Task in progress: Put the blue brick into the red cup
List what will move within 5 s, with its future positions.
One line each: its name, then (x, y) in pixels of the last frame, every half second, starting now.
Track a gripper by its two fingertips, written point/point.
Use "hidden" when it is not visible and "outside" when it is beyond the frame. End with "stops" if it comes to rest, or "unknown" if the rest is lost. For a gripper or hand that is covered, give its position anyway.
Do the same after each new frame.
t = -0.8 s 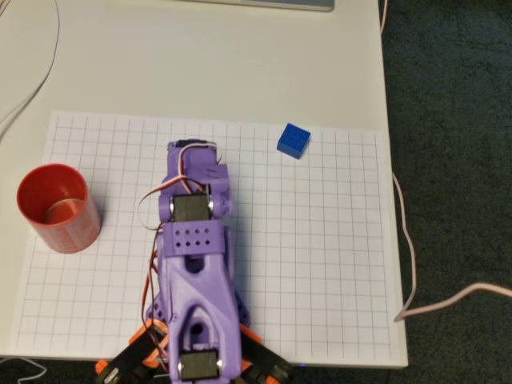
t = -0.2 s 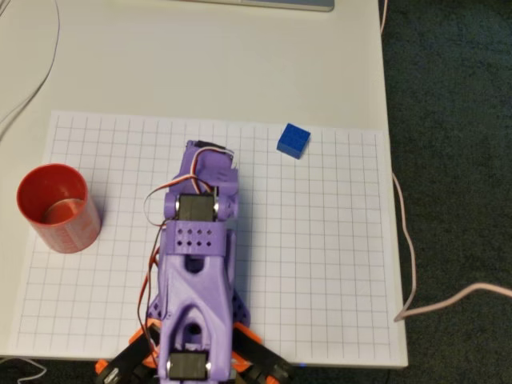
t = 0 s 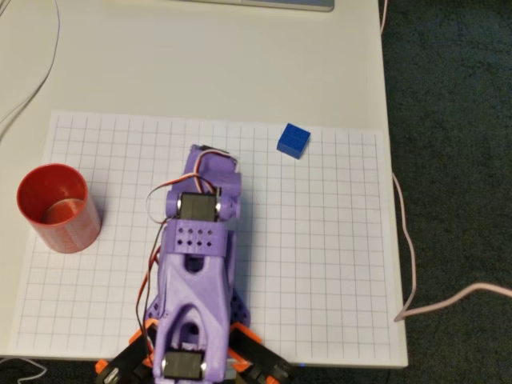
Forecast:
blue brick: (294, 141) (294, 141) (294, 141) (294, 141) (294, 141) (294, 141) (302, 135) (319, 123) hidden hidden hidden
gripper: (214, 164)/(214, 164) (246, 153)/(246, 153) (279, 110)/(279, 110) (278, 128)/(278, 128) (278, 142)/(311, 86) (278, 158)/(309, 105) (291, 154)/(298, 139) (317, 111)/(329, 95) (106, 57)/(99, 33) (52, 188)/(38, 167) (59, 210)/(34, 173)

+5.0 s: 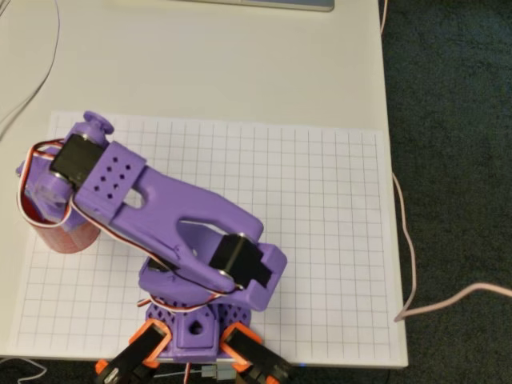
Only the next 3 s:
gripper: (59, 210)/(34, 173) (59, 203)/(1, 122) (89, 133)/(89, 133) (213, 51)/(213, 51) (202, 101)/(202, 101) (199, 153)/(199, 153) (198, 154)/(198, 153)

